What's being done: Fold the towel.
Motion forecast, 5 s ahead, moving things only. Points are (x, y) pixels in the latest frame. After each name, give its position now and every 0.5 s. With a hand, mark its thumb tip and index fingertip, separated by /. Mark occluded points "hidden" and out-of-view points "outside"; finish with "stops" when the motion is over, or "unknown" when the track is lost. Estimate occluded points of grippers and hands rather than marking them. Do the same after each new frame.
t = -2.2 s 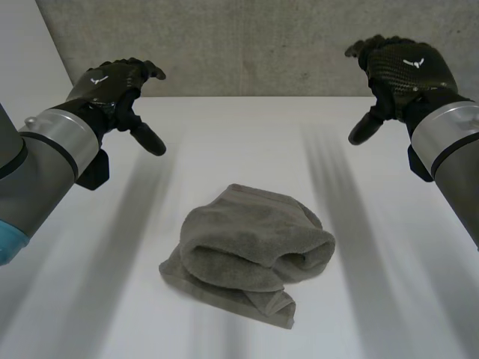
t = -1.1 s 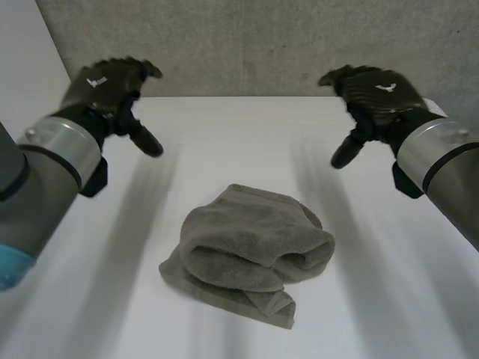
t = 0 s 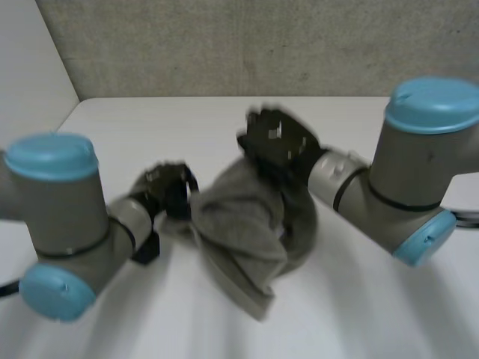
gray towel: (249, 228) (247, 221) (245, 213) (243, 206) (243, 203) (263, 197) (256, 200) stops
left robot hand: (184, 217)/(196, 194) (183, 227)/(197, 192) (181, 238)/(199, 190) (180, 248)/(200, 188) (176, 244)/(188, 223) (150, 209)/(159, 190) (135, 179)/(139, 159) (210, 213)/(215, 173) (256, 219)/(257, 178) (235, 213)/(239, 181) (186, 185)/(191, 167)
right robot hand: (260, 171)/(242, 146) (264, 189)/(245, 164) (268, 206)/(248, 183) (272, 224)/(251, 201) (278, 200)/(262, 179) (407, 149)/(403, 134) (354, 174)/(314, 123) (320, 187)/(289, 149) (318, 193)/(294, 160) stops

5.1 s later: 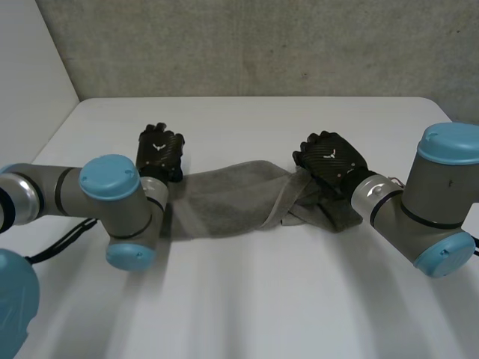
gray towel: (253, 199) (253, 199) (253, 199) (253, 197) (253, 189) (249, 188) stops
left robot hand: (177, 179)/(181, 165) (176, 199)/(184, 179) (176, 219)/(186, 194) (175, 228)/(186, 200) (170, 191)/(178, 172) (190, 205)/(200, 171) (209, 222)/(219, 180) (214, 225)/(220, 192) (205, 222)/(211, 193) (195, 219)/(202, 193) (182, 217)/(190, 193)
right robot hand: (320, 192)/(297, 161) (322, 192)/(299, 162) (324, 193)/(300, 162) (325, 194)/(302, 163) (326, 198)/(301, 165) stops

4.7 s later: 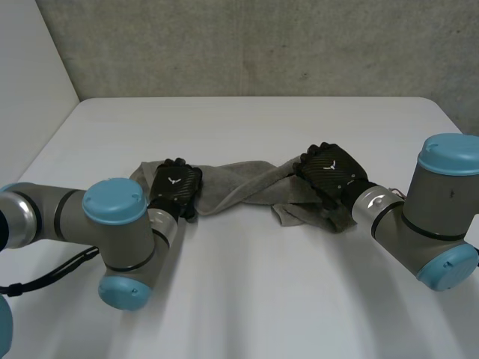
gray towel: (245, 188) (249, 190) (252, 192) (254, 193) (252, 192) (242, 206) (237, 222) (239, 222) (243, 220) (244, 218) (243, 159)
left robot hand: (191, 218)/(198, 193) (177, 217)/(185, 192) (163, 215)/(172, 192) (150, 215)/(159, 192) (140, 218)/(150, 195) (146, 229)/(154, 207) (150, 242)/(159, 219) (153, 245)/(161, 223) (150, 243)/(159, 220) (148, 239)/(157, 216) (128, 153)/(137, 135)
right robot hand: (325, 203)/(296, 171) (323, 197)/(297, 161) (322, 191)/(297, 151) (321, 183)/(299, 143) (322, 165)/(306, 144) (336, 204)/(314, 177) (344, 253)/(299, 193) (322, 232)/(284, 201) (339, 210)/(314, 190) (371, 227)/(350, 208) (365, 79)/(350, 54)

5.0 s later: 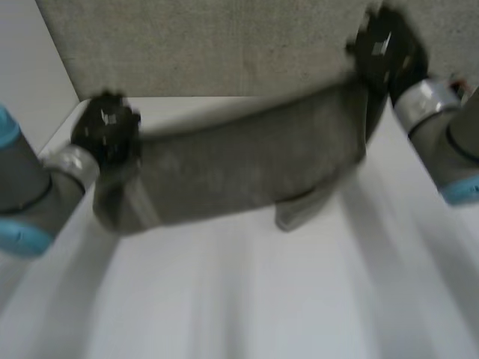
gray towel: (243, 159) (236, 105) (241, 177) (238, 186) (237, 186) (237, 187) (238, 183) (235, 175) (231, 181) (231, 184) (234, 175)
left robot hand: (128, 153)/(137, 135) (115, 90)/(124, 67) (144, 212)/(154, 191) (118, 218)/(134, 190) (113, 230)/(129, 203) (114, 243)/(133, 207) (107, 240)/(121, 220) (84, 206)/(92, 190) (79, 203)/(86, 189) (70, 202)/(76, 189) (74, 205)/(81, 193)
right robot hand: (365, 79)/(350, 54) (373, 94)/(357, 66) (360, 206)/(343, 185) (370, 218)/(357, 196) (376, 222)/(363, 199) (375, 223)/(361, 200) (378, 217)/(366, 197) (383, 215)/(372, 196) (376, 231)/(364, 211) (374, 236)/(362, 217) (418, 183)/(408, 172)

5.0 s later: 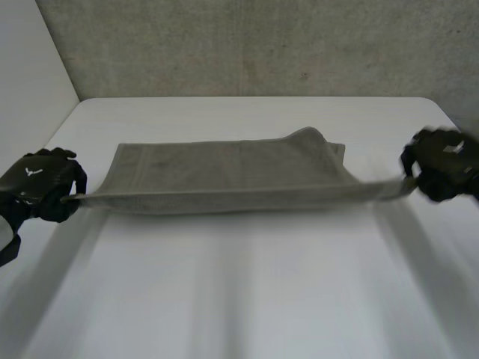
gray towel: (234, 175) (242, 185) (251, 210) (250, 194) (250, 195) (249, 197) (249, 197) (264, 199) (279, 200) (250, 203) (250, 203)
left robot hand: (74, 205)/(81, 193) (48, 166)/(65, 150) (109, 187)/(117, 172) (115, 170)/(123, 155) (121, 179)/(128, 141) (111, 182)/(122, 128) (131, 204)/(137, 145) (128, 202)/(133, 142) (125, 199)/(129, 139) stops
right robot hand: (418, 183)/(408, 172) (445, 141)/(433, 130) (388, 165)/(373, 152) (379, 157)/(366, 139) (376, 159)/(363, 135) (398, 173)/(375, 108) (394, 232)/(373, 187) (381, 186)/(363, 147) (367, 140)/(352, 107) (203, 205)/(184, 185) (198, 206)/(178, 183)

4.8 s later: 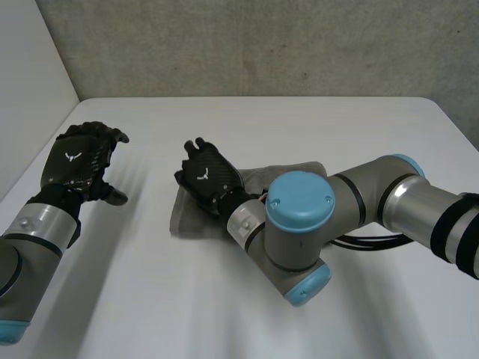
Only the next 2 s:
gray towel: (250, 203) (250, 203) (250, 203) (250, 203) (287, 209)
left robot hand: (123, 200)/(127, 141) (123, 200)/(126, 141) (127, 202)/(130, 144) (170, 217)/(181, 157) (165, 227)/(177, 170)
right robot hand: (199, 203)/(179, 179) (198, 211)/(176, 188) (290, 188)/(256, 127) (326, 252)/(304, 212) (367, 215)/(351, 190)

